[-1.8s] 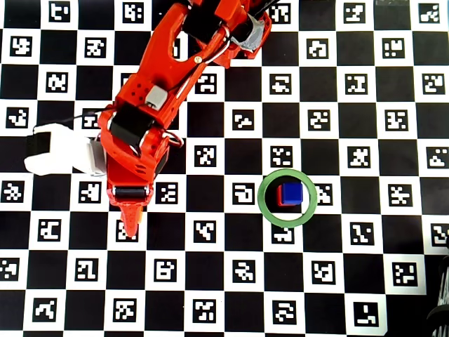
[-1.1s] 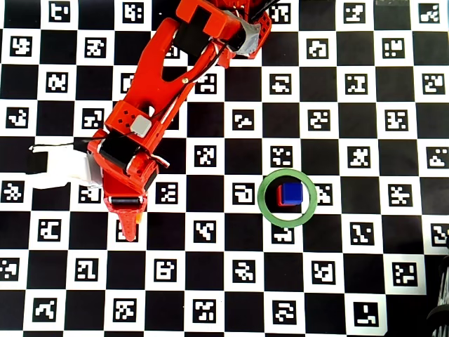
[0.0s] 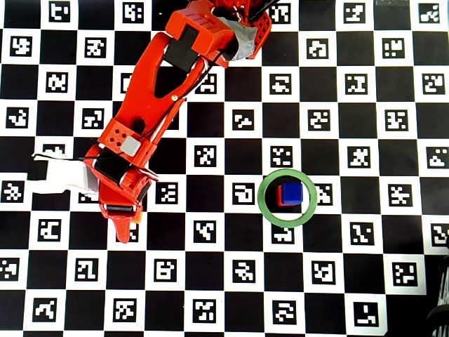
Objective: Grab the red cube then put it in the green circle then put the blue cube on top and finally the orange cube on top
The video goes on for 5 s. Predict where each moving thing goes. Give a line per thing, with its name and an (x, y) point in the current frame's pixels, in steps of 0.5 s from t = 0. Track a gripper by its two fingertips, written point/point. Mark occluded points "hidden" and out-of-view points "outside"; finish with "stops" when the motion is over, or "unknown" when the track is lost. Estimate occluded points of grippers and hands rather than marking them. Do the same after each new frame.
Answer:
orange cube: (133, 213) hidden hidden hidden hidden hidden hidden (161, 206) (237, 210) (288, 203) hidden
red robot gripper: (124, 242)/(131, 200) (130, 246)/(135, 204) (122, 251)/(133, 204) (117, 251)/(131, 204) (124, 233)/(133, 205) (128, 224)/(133, 205) (123, 219)/(130, 200) (156, 220)/(163, 197) (239, 227)/(239, 201) (292, 220)/(290, 197) (292, 220)/(290, 197)

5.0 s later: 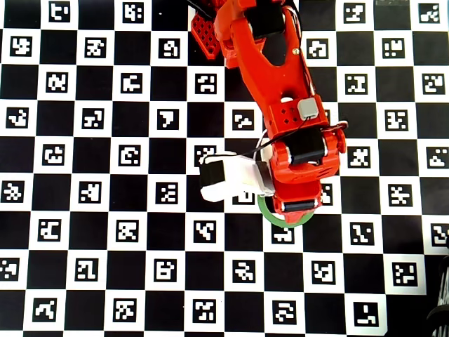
red robot gripper: (292, 220)/(290, 197) (301, 210)/(300, 188) (307, 206)/(306, 184) (306, 207)/(306, 185) (304, 209)/(304, 186) (299, 211)/(297, 188) (299, 212)/(297, 189) (299, 212)/(297, 188) (299, 211)/(296, 188) (298, 211)/(295, 187) (297, 227)/(295, 186)

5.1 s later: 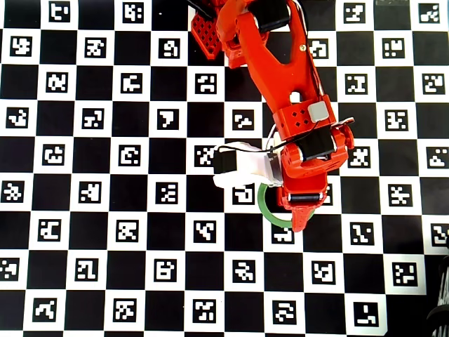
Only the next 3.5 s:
red robot gripper: (297, 231)/(295, 186) (301, 235)/(297, 180) (290, 227)/(288, 172) (227, 183)/(229, 171) (214, 166)/(211, 158) (219, 150)/(214, 145) (231, 132)/(226, 128) (241, 118)/(236, 114)

